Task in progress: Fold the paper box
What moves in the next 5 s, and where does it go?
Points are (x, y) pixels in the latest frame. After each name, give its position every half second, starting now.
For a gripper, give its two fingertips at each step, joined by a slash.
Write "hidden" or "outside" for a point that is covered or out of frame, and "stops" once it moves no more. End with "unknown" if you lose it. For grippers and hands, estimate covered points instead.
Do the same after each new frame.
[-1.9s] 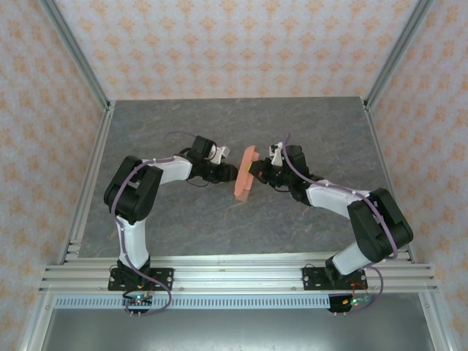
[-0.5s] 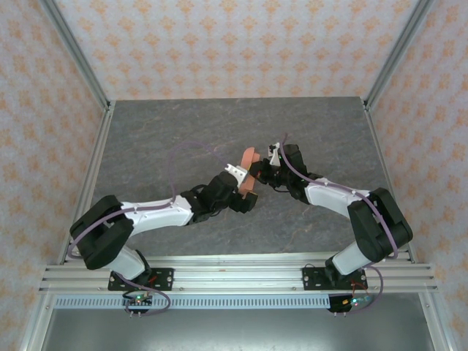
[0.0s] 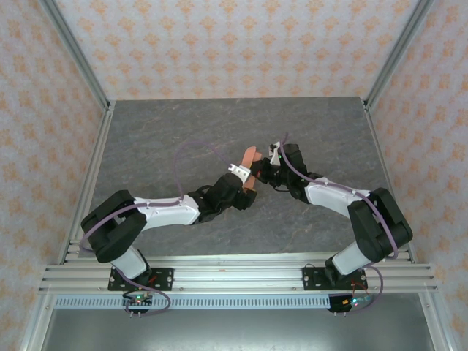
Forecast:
salmon-pink paper box: (248, 173) (250, 171) (246, 171) (241, 171) (238, 172) (240, 176) stops
robot's left gripper: (235, 181)/(252, 190) (238, 182)/(249, 188) (229, 180)/(237, 184) (221, 172)/(227, 178) (220, 174)/(223, 182) (226, 179)/(227, 187) (226, 179)/(226, 187) (226, 180)/(226, 188) (227, 180)/(227, 188) stops
robot's right gripper: (249, 169)/(249, 169) (250, 168)/(251, 168) (260, 162)/(270, 165) (265, 153)/(278, 148) (267, 166)/(277, 154) (265, 173)/(272, 161) (267, 173)/(272, 166) (268, 167)/(270, 163) (267, 168)/(268, 167) (266, 164)/(266, 164) (265, 164)/(265, 164)

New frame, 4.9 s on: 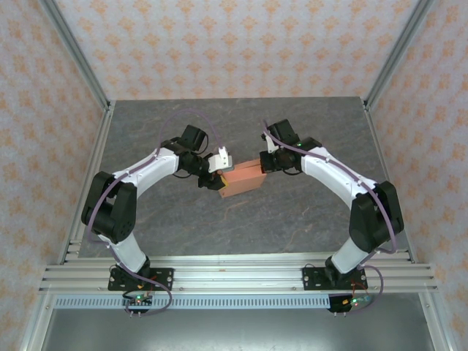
robot's right gripper: (265, 164)/(265, 164) (266, 164)/(266, 164) (268, 164)/(268, 164) (268, 165)/(268, 165) (269, 165)/(269, 165) (269, 165)/(269, 165) (269, 166)/(269, 166) (270, 165)/(270, 165) (270, 166)/(270, 166) (271, 167)/(271, 167) (277, 169)/(277, 169)

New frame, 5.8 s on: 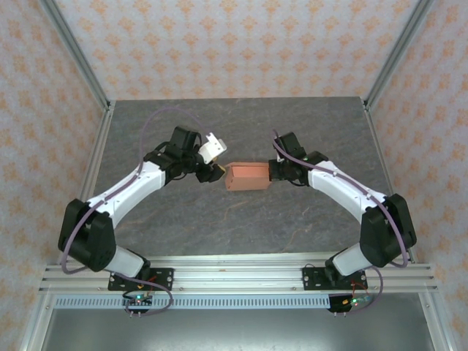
robot's left gripper: (216, 159)/(223, 170) (228, 160)/(230, 164) (231, 163)/(231, 163) (230, 161)/(230, 161) (229, 160)/(229, 160) (229, 161)/(229, 161) (228, 163)/(228, 163) (227, 164)/(227, 164) (227, 165)/(227, 165) (227, 170)/(227, 170) (226, 172)/(226, 172)

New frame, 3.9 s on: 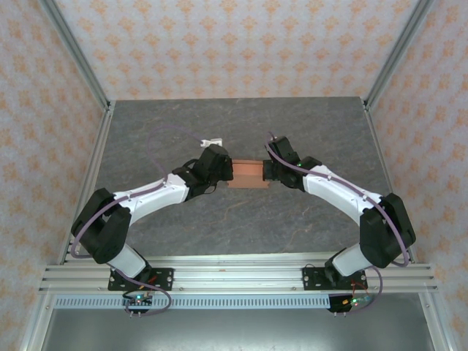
robot's left gripper: (227, 165)/(227, 165) (227, 169)/(227, 169) (226, 172)/(226, 172) (225, 171)/(225, 171) (224, 171)/(224, 171) (222, 171)/(222, 171) (222, 171)/(222, 171) (223, 173)/(223, 173) (220, 174)/(224, 174) (215, 178)/(225, 179) (217, 178)/(232, 180)
robot's right gripper: (271, 168)/(271, 168) (272, 169)/(272, 169) (271, 169)/(271, 169) (270, 169)/(272, 169) (266, 173)/(274, 173) (262, 174)/(273, 173) (260, 153)/(272, 155) (259, 164)/(268, 166) stops

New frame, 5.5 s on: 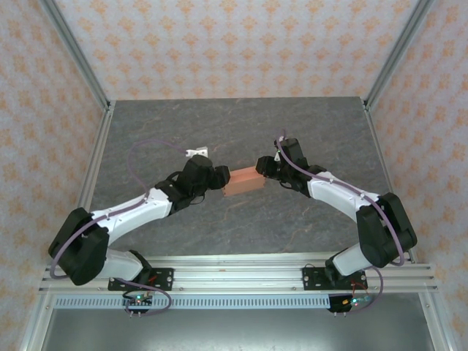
robot's left gripper: (210, 173)/(225, 171) (216, 174)/(226, 172) (218, 175)/(226, 173) (220, 175)/(226, 173) (221, 173)/(226, 172) (221, 172)/(226, 171) (221, 172)/(227, 171) (220, 173)/(227, 171) (217, 176)/(228, 173) (215, 181)/(228, 177) (214, 182)/(227, 178)
robot's right gripper: (259, 165)/(266, 167) (259, 165)/(266, 166) (260, 165)/(266, 167) (260, 166)/(267, 168) (261, 169)/(267, 170) (262, 171)/(268, 173) stops

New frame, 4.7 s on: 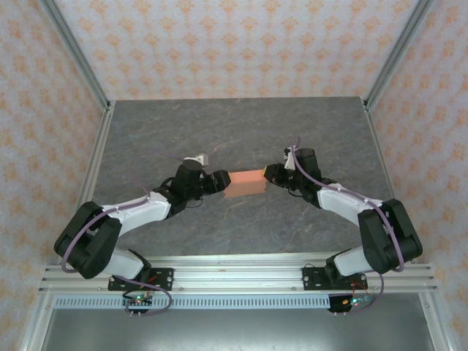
salmon-pink paper box: (245, 184) (245, 183) (245, 181) (246, 178) (246, 179) (244, 182) (244, 186) (244, 186) (246, 184) (250, 176) (254, 164)
robot's left gripper: (215, 181)/(228, 177) (216, 182)/(225, 180) (222, 178)/(226, 176) (224, 172)/(229, 170) (223, 178)/(229, 177) (222, 185)/(229, 183) (222, 196)/(230, 195) (216, 189)/(229, 188) (222, 186)/(234, 184) (232, 174)/(245, 171) (239, 156)/(252, 154)
robot's right gripper: (265, 173)/(267, 174) (265, 173)/(267, 174) (266, 172)/(267, 172) (266, 166)/(268, 167) (265, 176)/(268, 176) (265, 180)/(268, 181) (265, 194)/(269, 195) (264, 188)/(275, 189) (257, 183)/(267, 185) (266, 168)/(273, 171) (272, 150)/(280, 153)

